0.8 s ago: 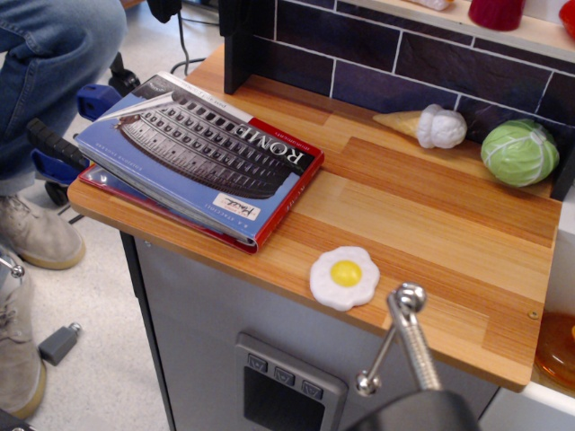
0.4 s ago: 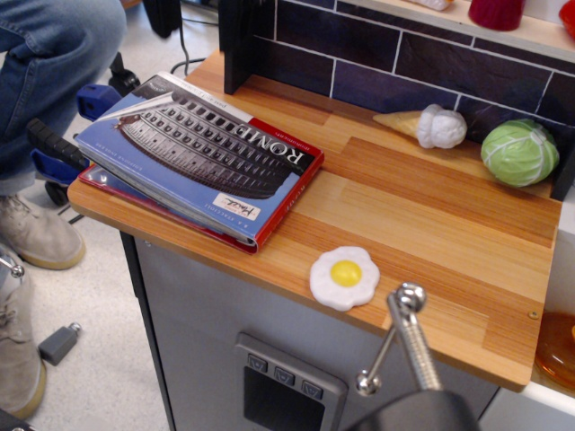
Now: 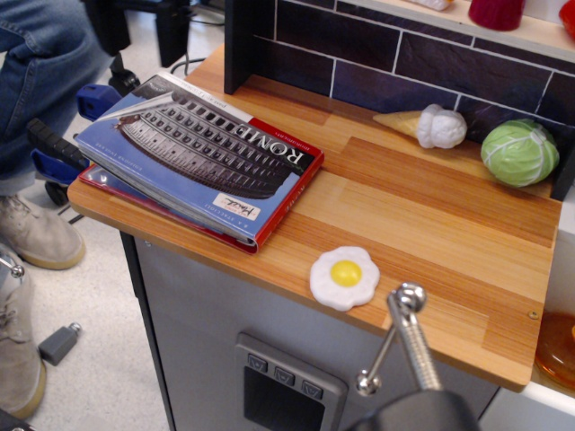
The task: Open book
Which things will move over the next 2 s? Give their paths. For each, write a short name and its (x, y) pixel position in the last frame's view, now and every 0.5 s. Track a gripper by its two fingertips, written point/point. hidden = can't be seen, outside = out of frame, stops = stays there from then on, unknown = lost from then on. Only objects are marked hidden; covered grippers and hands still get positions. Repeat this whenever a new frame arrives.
blue and red Rome book: (199, 163) (199, 163) (199, 163) (200, 159) (211, 149)
black robot gripper: (115, 54)/(172, 66) (103, 69)/(158, 84) (114, 92)/(163, 107) (126, 89)/(177, 100) (169, 52)/(229, 61)

